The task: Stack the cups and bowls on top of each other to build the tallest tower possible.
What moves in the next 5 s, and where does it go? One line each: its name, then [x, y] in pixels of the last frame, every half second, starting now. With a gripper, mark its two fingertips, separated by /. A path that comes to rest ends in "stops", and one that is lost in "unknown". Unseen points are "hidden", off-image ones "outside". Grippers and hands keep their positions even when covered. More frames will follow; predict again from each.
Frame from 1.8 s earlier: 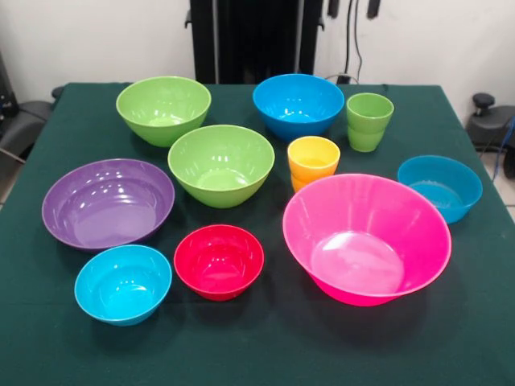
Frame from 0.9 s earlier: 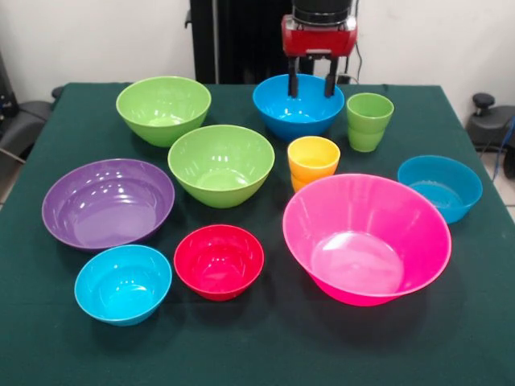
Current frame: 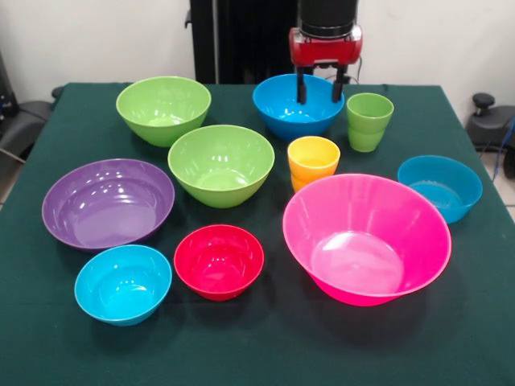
gripper: [335, 99]/[309, 100] [336, 102]/[311, 104] [339, 103]/[314, 105] [357, 102]/[332, 104] [371, 91]/[345, 93] [383, 90]/[356, 91] [393, 90]/[367, 91] [393, 91]/[368, 92] [389, 91]/[362, 91] [385, 91]/[357, 91] [379, 89]/[352, 89]

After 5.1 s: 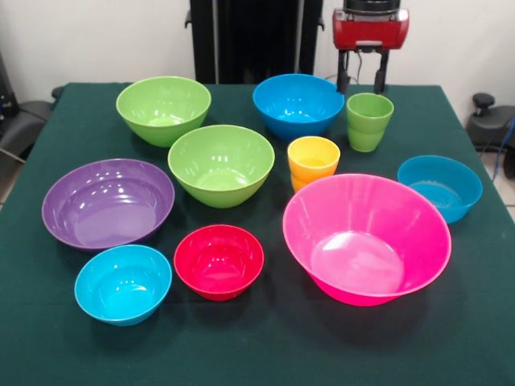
gripper: [376, 90]/[349, 90] [367, 93]/[340, 93] [358, 96]/[331, 95] [349, 93]/[322, 92] [335, 86]/[308, 86] [327, 85]/[300, 85] [320, 85]/[293, 86] [296, 94]/[268, 95] [260, 116]/[232, 117] [234, 131]/[206, 131] [219, 144]/[192, 145]

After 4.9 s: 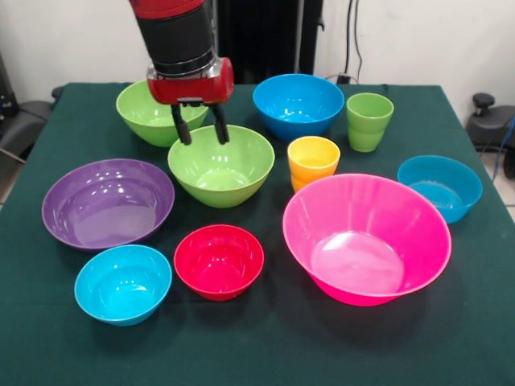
purple bowl: [109, 205] [109, 205] [109, 205] [109, 205] [107, 206] [101, 207] [93, 209] stops
green bowl: [221, 166] [221, 166] [221, 166] [219, 165] [221, 167] [218, 170] [213, 177] [215, 183] stops
gripper: [221, 142]/[194, 142] [205, 152]/[178, 154] [197, 167]/[170, 169] [201, 187]/[174, 190] [196, 198]/[170, 201] [181, 198]/[155, 200] [172, 190]/[145, 193] [161, 178]/[133, 180] [165, 179]/[137, 181] [177, 188]/[148, 191] [190, 197]/[161, 201]

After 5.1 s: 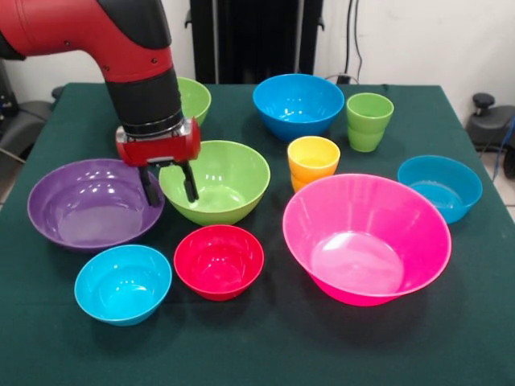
purple bowl: [96, 206] [119, 193] [125, 191] [104, 206] [85, 220] stops
small light blue bowl: [123, 285] [123, 285] [123, 285] [124, 291] [126, 298] stops
gripper: [193, 200]/[165, 204] [202, 211]/[176, 214] [201, 211]/[174, 215] [184, 203]/[157, 206] [161, 192]/[132, 194] [160, 191]/[130, 193] [155, 187]/[126, 189] [143, 178]/[112, 179] [167, 185]/[137, 187] [193, 197]/[164, 200] [192, 191]/[162, 194]

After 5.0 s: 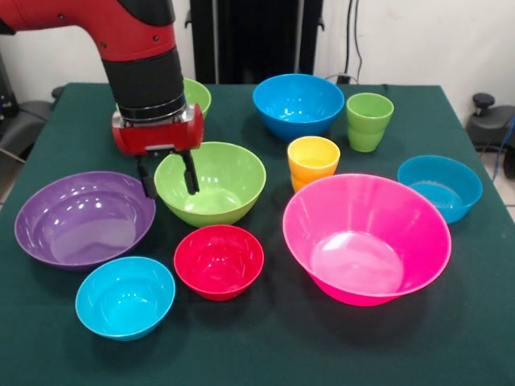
gripper: [193, 190]/[162, 193] [188, 164]/[155, 166] [174, 173]/[139, 174] [158, 190]/[122, 191] [165, 200]/[130, 201] [167, 214]/[134, 215] [167, 222]/[133, 223] [167, 229]/[134, 230] [180, 232]/[150, 233] [161, 231]/[156, 231] [160, 233]/[156, 233]

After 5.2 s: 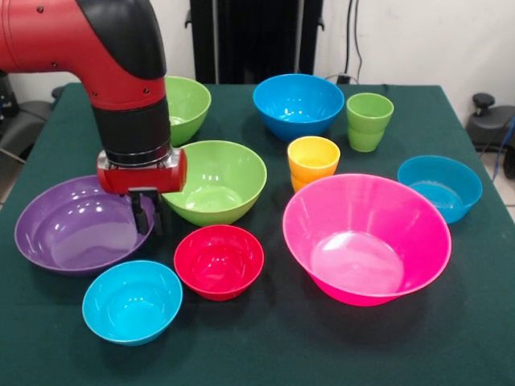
purple bowl: [85, 225] [91, 199] [107, 136] [128, 88] [152, 71] [175, 75] [189, 86] [188, 89] [188, 90] [172, 89] [159, 88]
gripper: [159, 231]/[154, 231] [157, 179]/[157, 179] [167, 112]/[167, 112] [190, 67]/[190, 67] [211, 52]/[211, 52] [232, 62]/[232, 62] [245, 75]/[245, 75] [241, 77]/[241, 77] [241, 76]/[241, 76] [227, 74]/[227, 74] [207, 77]/[207, 77]

